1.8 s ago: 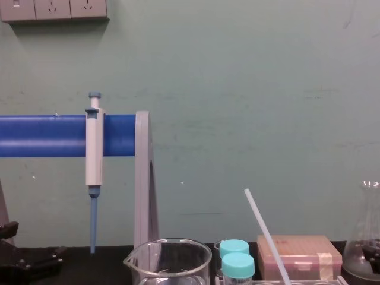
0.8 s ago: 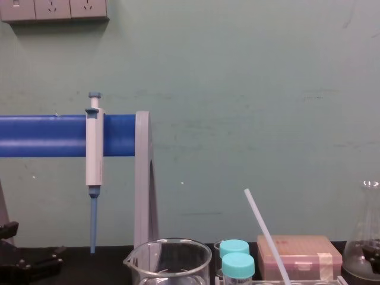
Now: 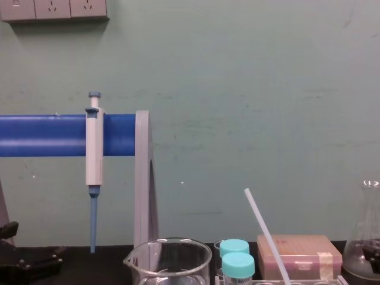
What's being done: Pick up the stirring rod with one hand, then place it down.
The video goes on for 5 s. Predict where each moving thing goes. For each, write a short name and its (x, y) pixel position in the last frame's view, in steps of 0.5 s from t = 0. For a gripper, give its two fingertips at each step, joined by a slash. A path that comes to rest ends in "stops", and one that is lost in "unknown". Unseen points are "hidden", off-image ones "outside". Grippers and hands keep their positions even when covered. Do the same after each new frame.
white translucent stirring rod: (278, 261) (278, 261) (278, 261) (278, 261) (278, 261) (278, 261) (279, 261) (280, 254) (282, 231) (298, 176) (321, 118)
right black gripper: (364, 250)/(379, 232) (329, 210)/(371, 199) (255, 196)/(293, 187) (248, 206)/(284, 197) (240, 217)/(276, 208) (239, 222)/(268, 214) (248, 220)/(262, 216) (254, 212)/(262, 209) (259, 186)/(268, 184) (282, 129)/(292, 128) (309, 69)/(319, 69)

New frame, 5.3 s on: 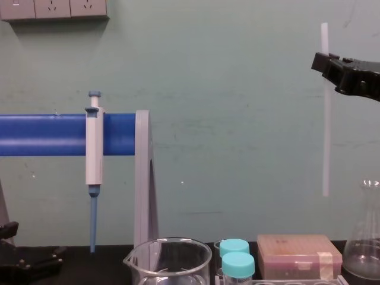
white translucent stirring rod: (327, 110) (319, 124) (310, 135) (311, 137) (313, 138) (311, 139) (307, 148) (300, 173) (294, 198) (291, 220) (293, 236)
right black gripper: (315, 61)/(325, 61) (306, 76)/(316, 76) (296, 87)/(306, 87) (298, 89)/(308, 89) (300, 90)/(310, 90) (297, 90)/(308, 90) (292, 98)/(304, 98) (285, 125)/(296, 124) (277, 152)/(288, 150) (274, 175)/(284, 172) (277, 191)/(287, 188)

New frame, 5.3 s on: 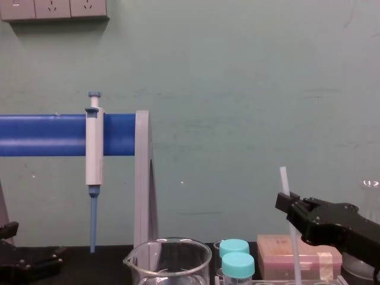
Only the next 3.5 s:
white translucent stirring rod: (294, 245) (291, 247) (284, 256) (281, 259) stops
right black gripper: (278, 201)/(289, 198) (275, 203)/(288, 198) (268, 205)/(289, 198) (261, 207)/(297, 197) (307, 187)/(353, 178) (324, 191)/(371, 182) (330, 203)/(376, 194) (334, 212)/(379, 204)

